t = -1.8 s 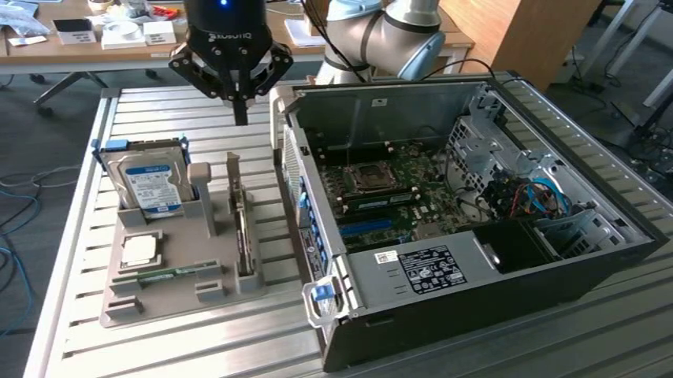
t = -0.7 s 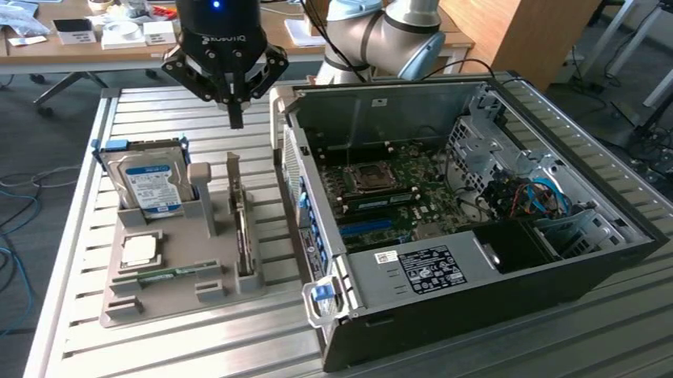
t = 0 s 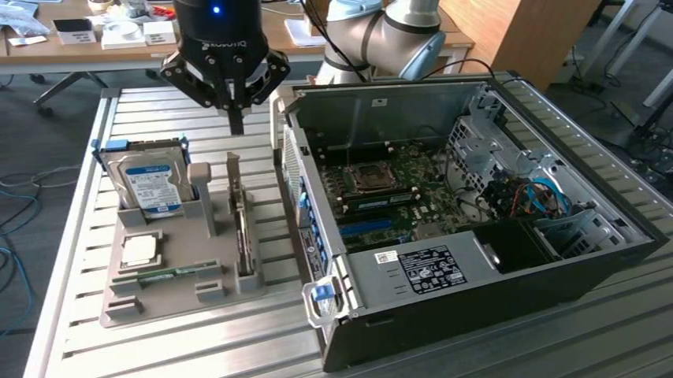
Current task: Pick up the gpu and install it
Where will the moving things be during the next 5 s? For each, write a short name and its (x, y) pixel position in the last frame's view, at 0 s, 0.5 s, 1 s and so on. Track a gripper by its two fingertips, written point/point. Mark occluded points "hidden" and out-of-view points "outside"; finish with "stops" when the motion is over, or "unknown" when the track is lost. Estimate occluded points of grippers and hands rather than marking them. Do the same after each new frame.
gripper: (237, 133)/(237, 133) (237, 134)/(237, 134) (237, 135)/(236, 135) (236, 135)/(236, 135) (235, 135)/(234, 136) (234, 136)/(233, 136) (234, 136)/(233, 136) (233, 139)/(232, 139) (232, 145)/(232, 145) (231, 150)/(231, 150) (230, 154)/(229, 155)

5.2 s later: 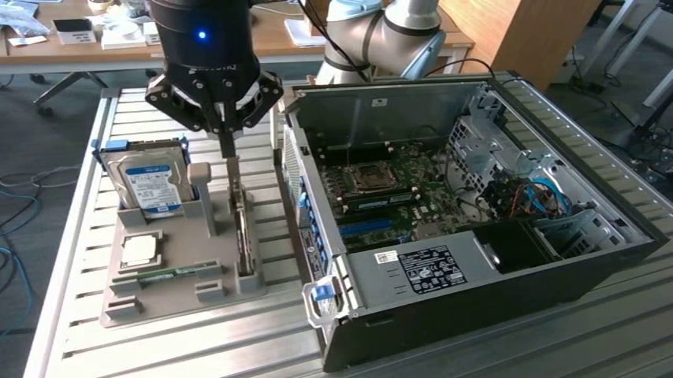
gripper: (229, 156)/(229, 156) (229, 161)/(228, 161) (229, 161)/(228, 161) (229, 163)/(228, 163) (229, 163)/(228, 163) (229, 163)/(228, 163) (229, 163)/(228, 163) (238, 162)/(220, 164) (243, 161)/(214, 164) stops

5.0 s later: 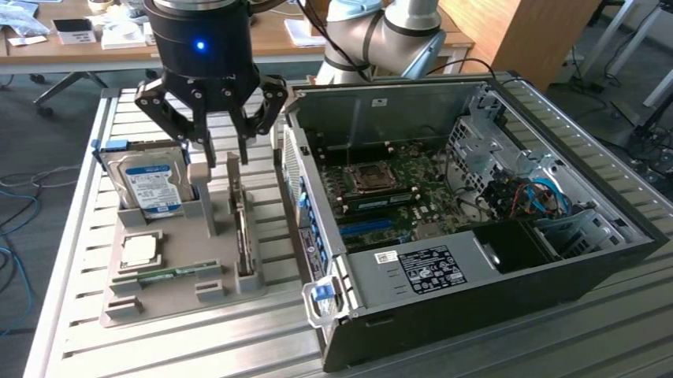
gripper: (243, 162)/(214, 165) (243, 164)/(215, 167) (244, 166)/(215, 168) (244, 166)/(215, 168) (244, 166)/(215, 168) (244, 170)/(215, 173) (244, 175)/(216, 178) stops

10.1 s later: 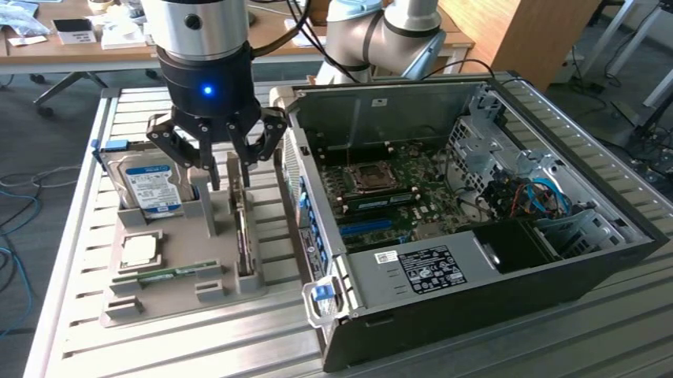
gripper: (246, 185)/(218, 188) (246, 186)/(219, 188) (246, 187)/(219, 190) (247, 192)/(220, 195) (247, 197)/(221, 200) (248, 201)/(222, 204) (248, 204)/(222, 206) (248, 206)/(223, 209) (249, 209)/(223, 212) stops

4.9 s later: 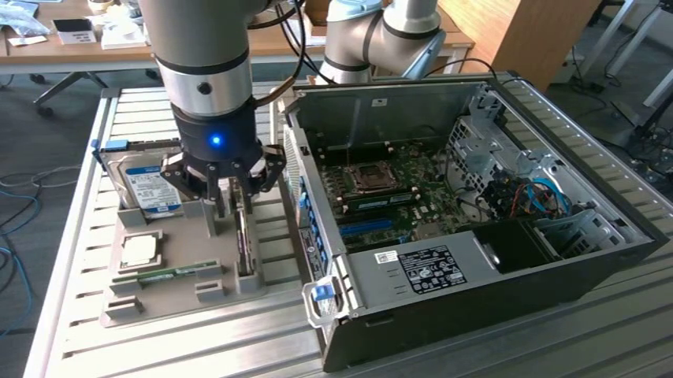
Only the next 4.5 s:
gripper: (249, 212)/(224, 215) (249, 213)/(224, 216) (250, 216)/(225, 219) (250, 220)/(226, 223) (251, 222)/(226, 225) stops

